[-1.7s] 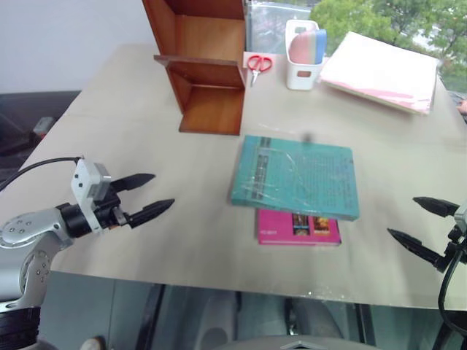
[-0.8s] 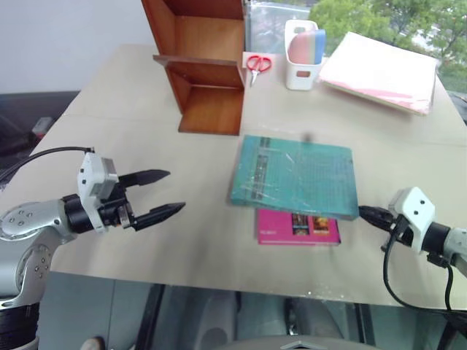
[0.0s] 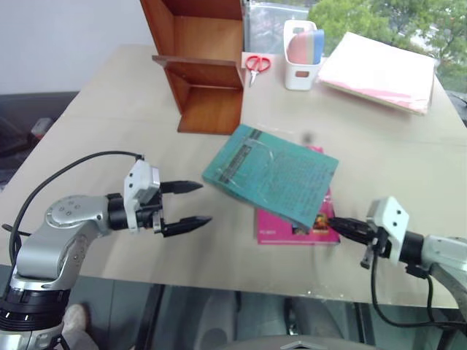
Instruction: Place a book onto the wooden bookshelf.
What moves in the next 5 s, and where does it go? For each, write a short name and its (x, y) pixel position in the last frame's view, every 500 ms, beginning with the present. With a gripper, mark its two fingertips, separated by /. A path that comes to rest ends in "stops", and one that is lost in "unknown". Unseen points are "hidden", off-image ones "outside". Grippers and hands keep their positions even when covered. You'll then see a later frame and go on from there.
teal book: (271, 176) (268, 176) (265, 177) (263, 177) (263, 177) (264, 177) (264, 175) (268, 174) (279, 176) (292, 191) (292, 190)
wooden bookshelf: (204, 60) (200, 60) (196, 61) (193, 61) stops
left gripper: (204, 185)/(213, 217) (189, 199)/(200, 231) (174, 212)/(188, 245) (161, 218)/(177, 250) (150, 210)/(167, 243) (139, 211)/(155, 249) (135, 216)/(147, 257) (142, 209)/(154, 249) (150, 206)/(163, 245) (159, 199)/(170, 237) (163, 198)/(172, 235)
right gripper: (328, 219)/(328, 222) (277, 207)/(277, 210) (227, 194)/(227, 197) (196, 184)/(197, 187) (201, 186)/(202, 190) (207, 189)/(208, 192) (211, 178)/(212, 182) (238, 159)/(239, 162) (293, 139)/(293, 143) (290, 167)/(290, 170) (248, 200)/(248, 203)

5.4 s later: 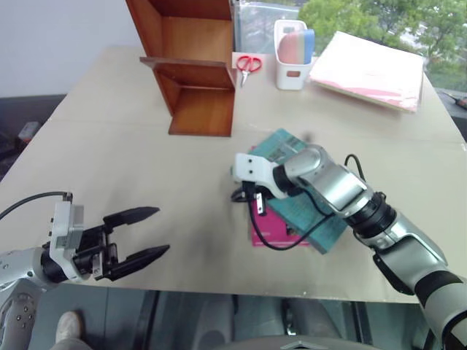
teal book: (300, 188) (306, 183) (306, 184) (302, 184) (293, 188) (281, 191) (286, 190) (286, 190) (286, 190) (286, 189) (276, 188)
left gripper: (160, 209)/(170, 246) (163, 200)/(174, 238) (174, 197)/(182, 235) (183, 196)/(188, 234) (186, 195)/(190, 233) (185, 195)/(190, 230) (203, 184)/(215, 209) (235, 186)/(237, 196) (260, 182)/(255, 191) (263, 180)/(259, 187) (250, 180)/(247, 184)
right gripper: (231, 196)/(231, 200) (223, 147)/(223, 149) (282, 158)/(282, 162) (337, 180)/(337, 183) (347, 191)/(347, 194) (324, 191)/(324, 194) (366, 189)/(356, 206) (363, 181)/(346, 220) (354, 187)/(336, 228) (352, 188)/(334, 229) (345, 185)/(328, 225)

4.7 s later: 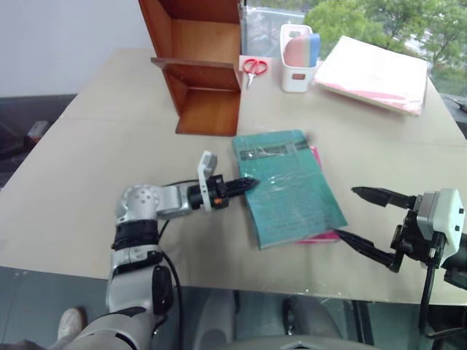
teal book: (287, 188) (269, 188) (266, 185) (269, 183) (278, 140) (294, 75) (315, 32) (327, 15) (272, 20) (221, 28) (222, 34)
pink book: (291, 195) (274, 192) (272, 191) (272, 191) (273, 191) (274, 190) (276, 190) (275, 190) (274, 190) (272, 188) (270, 187)
wooden bookshelf: (202, 62) (202, 62) (204, 61) (203, 61) (205, 60) (205, 59) (207, 56) (208, 54) (209, 53) (204, 54) (201, 54)
left gripper: (260, 182)/(257, 185) (243, 179)/(240, 183) (237, 172)/(235, 179) (239, 173)/(237, 178) (246, 140)/(244, 144) (266, 75)/(263, 76) (290, 30)/(287, 27) (300, 14)/(297, 10) (274, 27)/(273, 18) (244, 40)/(244, 26) (236, 42)/(236, 27)
right gripper: (351, 189)/(333, 230) (341, 182)/(324, 221) (338, 182)/(323, 221) (338, 184)/(323, 223) (349, 175)/(331, 214) (370, 156)/(346, 191) (378, 140)/(350, 171) (379, 135)/(351, 167) (384, 118)/(354, 150) (389, 96)/(358, 130) (389, 89)/(358, 124)

